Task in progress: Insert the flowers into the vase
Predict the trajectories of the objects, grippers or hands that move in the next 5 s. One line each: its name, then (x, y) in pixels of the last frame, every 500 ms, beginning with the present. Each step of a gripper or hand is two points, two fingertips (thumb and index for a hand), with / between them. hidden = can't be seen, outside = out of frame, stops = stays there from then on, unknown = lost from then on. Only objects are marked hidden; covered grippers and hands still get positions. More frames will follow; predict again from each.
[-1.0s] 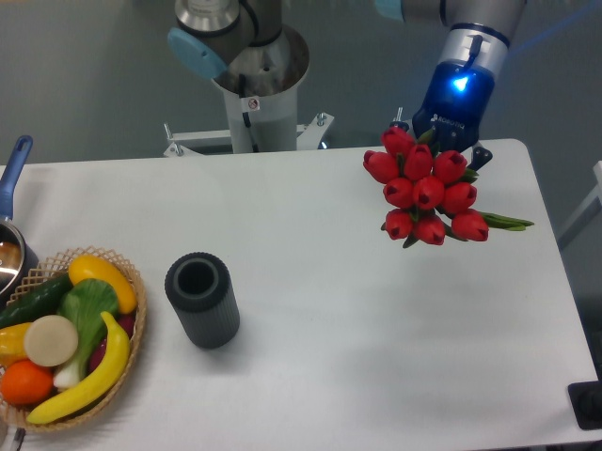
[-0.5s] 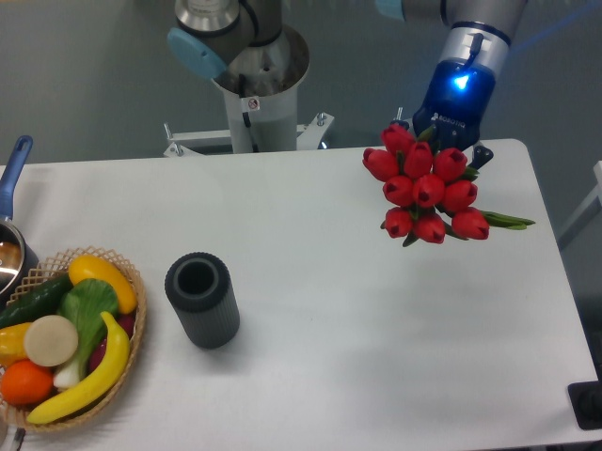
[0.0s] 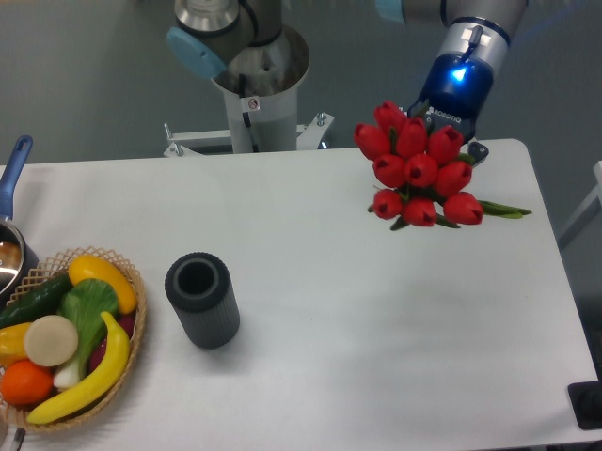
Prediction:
red tulip bouquet: (422, 172) (345, 157) (246, 165) (194, 169) (154, 176) (162, 193) (176, 215) (188, 235) (193, 248) (194, 253) (190, 253)
gripper: (415, 205)/(400, 200) (341, 204)/(326, 195) (233, 218)/(223, 207) (173, 226)/(166, 214) (159, 228)/(152, 217) (163, 239)/(156, 227) (173, 255)/(166, 242) (185, 266)/(178, 254) (190, 276)/(183, 264) (191, 280)/(184, 268) (195, 286)/(183, 265)

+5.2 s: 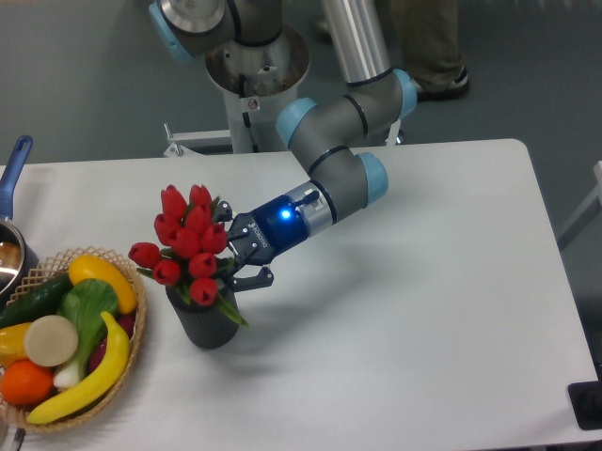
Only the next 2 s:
red tulip bouquet: (188, 253) (188, 267) (190, 271) (189, 272) (187, 261)
human hand: outside outside outside (187, 358)/(245, 307) (195, 339)/(245, 291)
gripper: (198, 288)/(182, 262) (218, 296)/(188, 248) (233, 291)/(200, 244) (285, 267)/(246, 229) (420, 218)/(367, 198)

